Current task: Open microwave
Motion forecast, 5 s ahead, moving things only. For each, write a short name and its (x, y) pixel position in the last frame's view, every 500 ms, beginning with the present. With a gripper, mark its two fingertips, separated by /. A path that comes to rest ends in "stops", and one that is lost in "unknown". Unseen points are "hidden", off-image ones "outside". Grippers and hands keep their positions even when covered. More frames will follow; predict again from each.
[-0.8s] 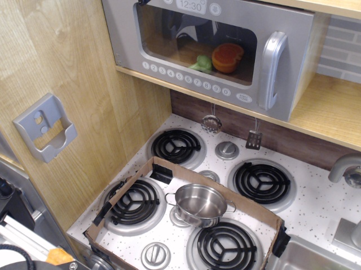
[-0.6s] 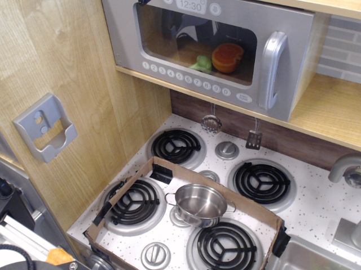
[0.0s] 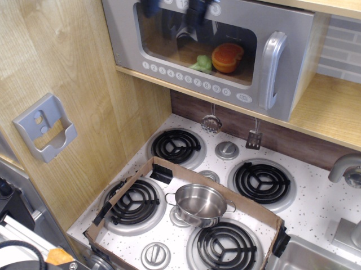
gray microwave door: (205, 48) (205, 48) (205, 48) (205, 48) (205, 48) (204, 50) (200, 55) (198, 58) (195, 61) stops
black robot gripper: (148, 17)/(190, 31) (201, 30)/(249, 44) (230, 51)/(279, 62) (246, 61)/(293, 71) (254, 58)/(288, 67) (257, 58)/(279, 63) (250, 71)/(278, 79) (248, 91)/(290, 101) (246, 111)/(302, 123) (291, 119)/(349, 142) (344, 85)/(360, 110)

